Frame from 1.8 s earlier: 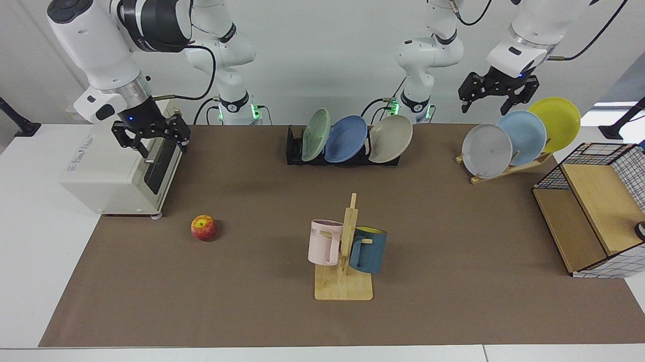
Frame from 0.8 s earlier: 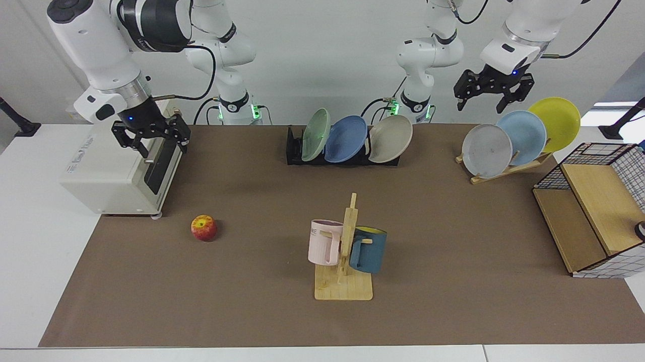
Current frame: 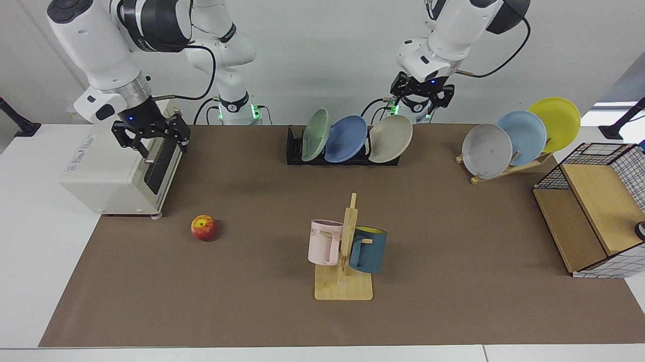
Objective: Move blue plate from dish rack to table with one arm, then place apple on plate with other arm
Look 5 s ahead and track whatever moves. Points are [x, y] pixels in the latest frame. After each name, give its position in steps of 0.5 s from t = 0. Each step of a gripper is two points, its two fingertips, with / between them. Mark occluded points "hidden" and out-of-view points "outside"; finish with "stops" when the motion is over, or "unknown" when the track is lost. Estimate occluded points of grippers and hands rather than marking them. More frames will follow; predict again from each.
blue plate: [346, 139] [346, 139] [346, 139] [346, 139] [345, 139] [344, 139] [358, 145] [367, 171] [368, 194] [353, 197] [341, 199]
robot's left gripper: [397, 104]/[426, 112] [364, 111]/[390, 119] [353, 123]/[377, 130] [349, 130]/[372, 137] [352, 134]/[362, 136] [355, 135]/[359, 136] [371, 139]/[375, 140] [392, 168]/[395, 168] [384, 189]/[387, 190] [368, 189]/[371, 190] [360, 186]/[374, 189]
robot's right gripper: [148, 155]/[184, 151] [148, 155]/[184, 151] [148, 155]/[184, 151] [148, 155]/[184, 151] [148, 155]/[184, 151] [148, 155]/[184, 151] [148, 155]/[184, 151] [148, 155]/[184, 151] [141, 174]/[177, 172] [162, 220]/[195, 218] [182, 233]/[213, 231]

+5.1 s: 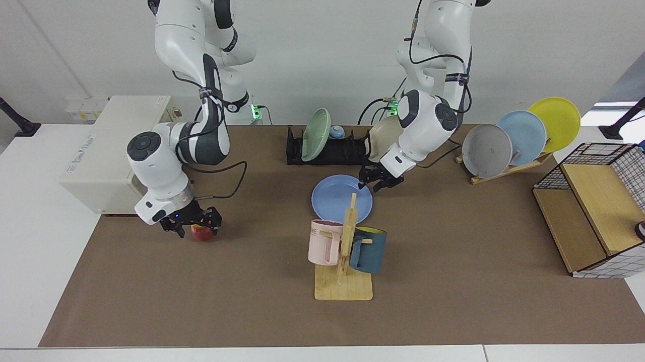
red apple: [204, 227] [204, 227] [204, 227] [203, 228] [200, 224] [244, 207] [306, 190] [339, 187] [342, 192] stops
robot's left gripper: [360, 186]/[374, 189] [382, 179]/[399, 182] [432, 142]/[465, 144] [451, 132]/[486, 134] [453, 131]/[488, 133] [470, 127]/[504, 127] [478, 131]/[512, 130] [477, 128]/[512, 128] stops
robot's right gripper: [184, 235]/[214, 232] [190, 237]/[218, 235] [192, 235]/[220, 232] [195, 236]/[216, 234] [192, 236]/[214, 232] [234, 214]/[257, 211] [298, 194]/[320, 191] [331, 194]/[352, 192] [333, 199]/[352, 197] stops

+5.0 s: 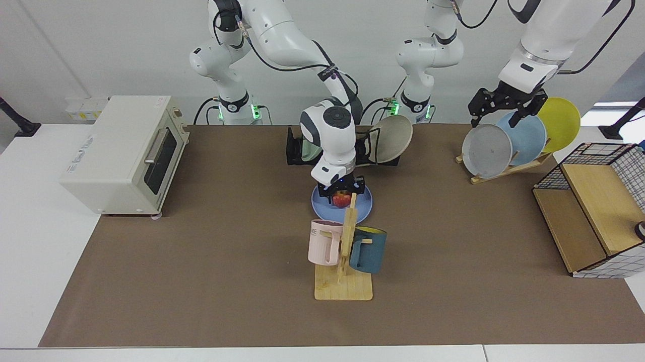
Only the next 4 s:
robot's right gripper: [331, 202]/[352, 200] [318, 201]/[345, 201] [237, 193]/[269, 191] [176, 177]/[210, 174] [154, 150]/[189, 147] [159, 149]/[195, 145] [165, 150]/[200, 145] [159, 148]/[194, 145] [153, 148]/[189, 145]

